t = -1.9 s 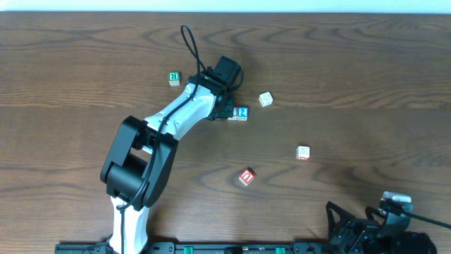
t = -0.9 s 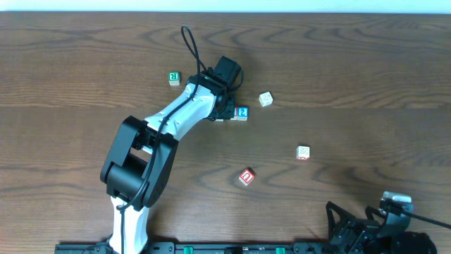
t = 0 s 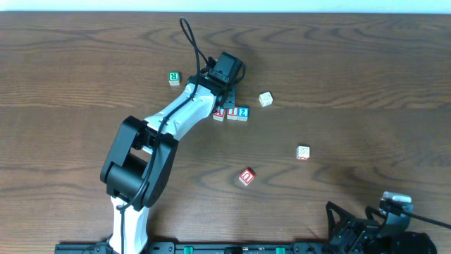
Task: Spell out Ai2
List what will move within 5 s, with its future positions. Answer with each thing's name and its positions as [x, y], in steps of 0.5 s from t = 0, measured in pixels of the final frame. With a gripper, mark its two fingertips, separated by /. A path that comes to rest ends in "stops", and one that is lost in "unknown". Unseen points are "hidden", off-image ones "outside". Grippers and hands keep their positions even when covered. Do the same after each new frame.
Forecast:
robot's left gripper: [213, 96]/[225, 97] [200, 111]/[200, 111] [215, 124]/[215, 124] [218, 120]/[219, 120] [210, 111]/[210, 111] [209, 104]/[210, 104] [211, 108]/[211, 108] [214, 110]/[214, 110] stops

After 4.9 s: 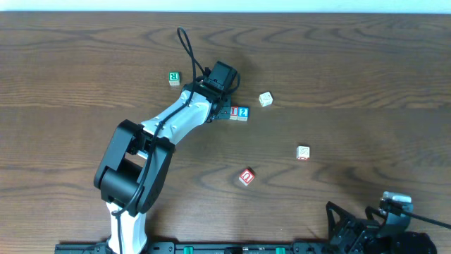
robot's left gripper: [215, 109]/[216, 109] [215, 108]/[216, 108] [210, 111]/[211, 111] [142, 54]/[185, 50] [110, 99]/[157, 99] [85, 141]/[132, 141] [89, 178]/[129, 171] [101, 179]/[136, 173] [105, 179]/[140, 174] stops

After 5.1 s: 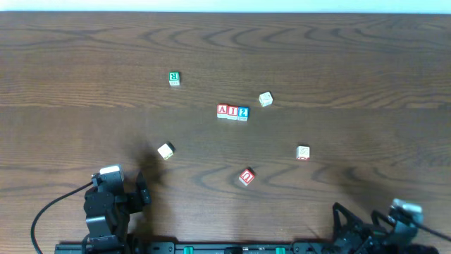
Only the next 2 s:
robot's right gripper: [335, 204]/[371, 211] [353, 188]/[388, 197] [321, 175]/[358, 180] [314, 177]/[349, 181] [314, 177]/[349, 181]

